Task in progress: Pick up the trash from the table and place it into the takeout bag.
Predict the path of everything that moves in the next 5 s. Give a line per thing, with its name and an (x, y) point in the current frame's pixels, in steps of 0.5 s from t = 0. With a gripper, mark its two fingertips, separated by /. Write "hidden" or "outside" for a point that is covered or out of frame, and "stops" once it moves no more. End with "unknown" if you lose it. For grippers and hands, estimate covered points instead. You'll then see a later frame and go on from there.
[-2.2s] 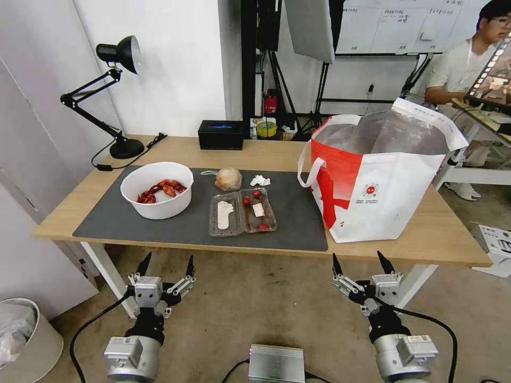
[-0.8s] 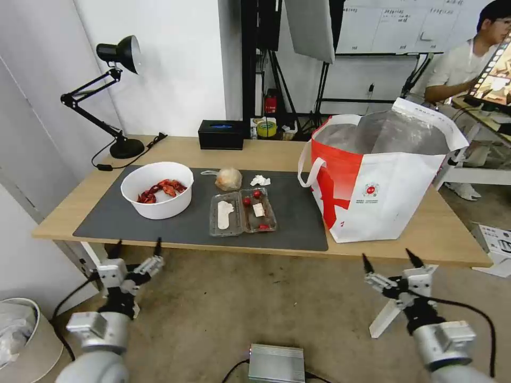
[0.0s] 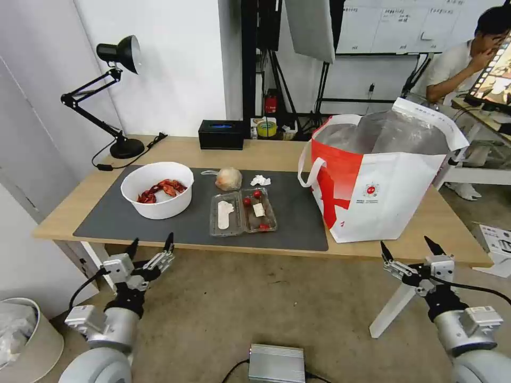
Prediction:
clear plastic clamshell box: (243, 212) (243, 212) (243, 212) (243, 212) (243, 212) (243, 212) (243, 212) (243, 211) (249, 208) (256, 208) (258, 208)
robot's left gripper: (137, 241)/(173, 234) (179, 237)/(203, 216) (200, 240)/(217, 213) (214, 239)/(227, 210) (231, 238)/(243, 210) (239, 240)/(252, 212) (232, 240)/(246, 214) (222, 235)/(236, 210) (224, 208)/(242, 188) (230, 197)/(255, 194) (243, 199)/(253, 202)
robot's right gripper: (426, 240)/(382, 244) (427, 240)/(382, 244) (428, 244)/(384, 248) (429, 246)/(384, 249) (432, 250)/(387, 252) (437, 252)/(391, 253) (438, 256)/(392, 256) (437, 259)/(391, 259) (434, 260)/(389, 260) (424, 257)/(380, 258) (379, 247)/(341, 252)

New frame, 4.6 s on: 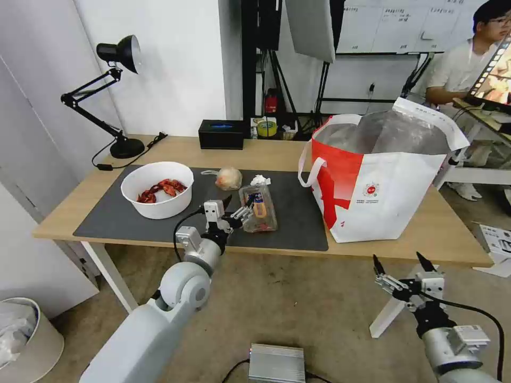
robot's left gripper: (231, 197)/(254, 196) (245, 200)/(252, 203) (264, 201)/(264, 202) (254, 204)/(254, 204) (256, 205)/(256, 205) (259, 212)/(259, 212) (257, 215)/(258, 215) (257, 218)/(257, 218) (255, 218)/(256, 219) (242, 204)/(250, 209) (184, 195)/(213, 203)
robot's right gripper: (417, 255)/(374, 257) (372, 245)/(335, 250) (346, 226)/(316, 223) (318, 204)/(294, 194) (290, 204)/(268, 190) (278, 207)/(257, 193) (269, 208)/(248, 195) (268, 209)/(249, 197) (263, 206)/(257, 203) (260, 205)/(260, 205) (262, 204)/(262, 204)

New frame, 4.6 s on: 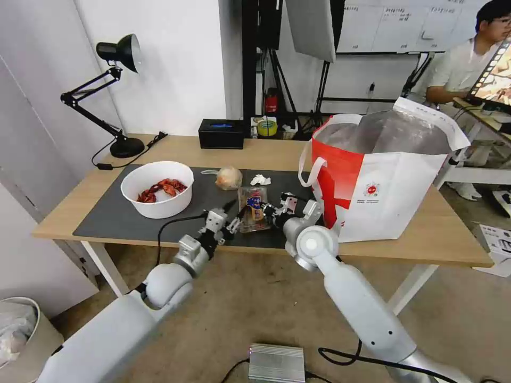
clear plastic clamshell box: (255, 209) (261, 207) (267, 206) (298, 181) (346, 140) (393, 99) hidden hidden hidden hidden hidden
robot's left gripper: (235, 201)/(247, 207) (172, 199)/(205, 207) (135, 218)/(173, 223) (120, 227)/(160, 229) (112, 228)/(153, 230) (106, 229)/(149, 231) (107, 237)/(150, 239) (113, 240)/(154, 241) (111, 241)/(152, 241) (110, 239)/(151, 239) (102, 239)/(144, 239)
robot's right gripper: (260, 205)/(260, 205) (263, 205)/(263, 205) (269, 200)/(269, 200) (291, 175)/(291, 175) (342, 117)/(342, 117) (411, 85)/(411, 84) (401, 105)/(401, 105) (392, 129)/(392, 129) (391, 140)/(386, 124) (395, 110)/(383, 81) (361, 112)/(337, 105)

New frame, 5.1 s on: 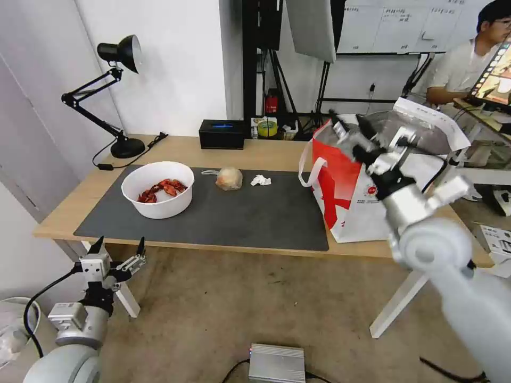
robot's left gripper: (101, 239)/(144, 239) (105, 240)/(147, 239) (118, 238)/(159, 240) (124, 238)/(165, 239) (124, 237)/(165, 239) (114, 240)/(156, 240) (97, 252)/(142, 252) stops
robot's right gripper: (355, 118)/(329, 115) (348, 182)/(315, 189) (365, 216)/(328, 219) (360, 226)/(323, 228) (360, 227)/(323, 230) (339, 229)/(304, 233) (310, 201)/(279, 206) (282, 164)/(251, 168) (273, 156)/(244, 159) (273, 168)/(246, 167) (272, 175)/(246, 175)

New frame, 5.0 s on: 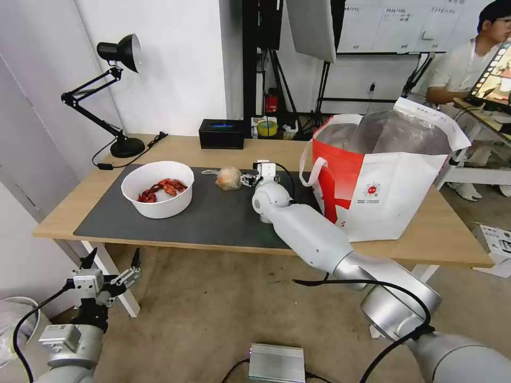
crumpled white tissue: hidden hidden hidden hidden hidden (271, 171) (294, 182) (328, 167) (376, 115) (411, 78) hidden
robot's left gripper: (94, 251)/(139, 250) (99, 255)/(143, 253) (100, 256)/(144, 255) (103, 257)/(146, 255) (103, 257)/(146, 256) (104, 257)/(147, 256) (100, 255)/(144, 254) (106, 258)/(149, 257) (107, 254)/(150, 254) (106, 251)/(149, 250) (102, 245)/(146, 245)
robot's right gripper: (272, 175)/(246, 175) (276, 183)/(250, 182) (270, 184)/(254, 183) (266, 185)/(263, 185) (270, 181)/(270, 181) (260, 170)/(260, 170) (274, 180)/(274, 180) (320, 190)/(320, 190) (378, 117)/(378, 117) (408, 73)/(408, 73) (394, 126)/(388, 125)

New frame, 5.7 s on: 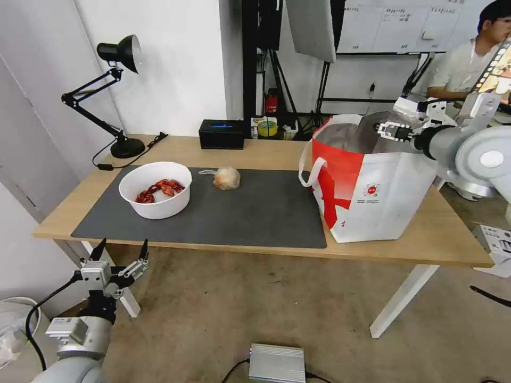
robot's left gripper: (104, 241)/(147, 241) (104, 244)/(147, 243) (98, 247)/(142, 245) (98, 249)/(141, 247) (113, 250)/(154, 250) (121, 251)/(161, 254) (123, 251)/(162, 253) (113, 255)/(153, 256) (103, 264)/(146, 263) (84, 267)/(131, 264) (73, 266)/(123, 262)
robot's right gripper: (407, 132)/(375, 127) (409, 125)/(375, 115) (381, 112)/(344, 118) (390, 156)/(350, 167) (389, 201)/(349, 207) (383, 240)/(344, 243) (369, 253)/(332, 257) (353, 256)/(318, 260) (334, 224)/(301, 231) (308, 187)/(278, 194) (270, 157)/(241, 162)

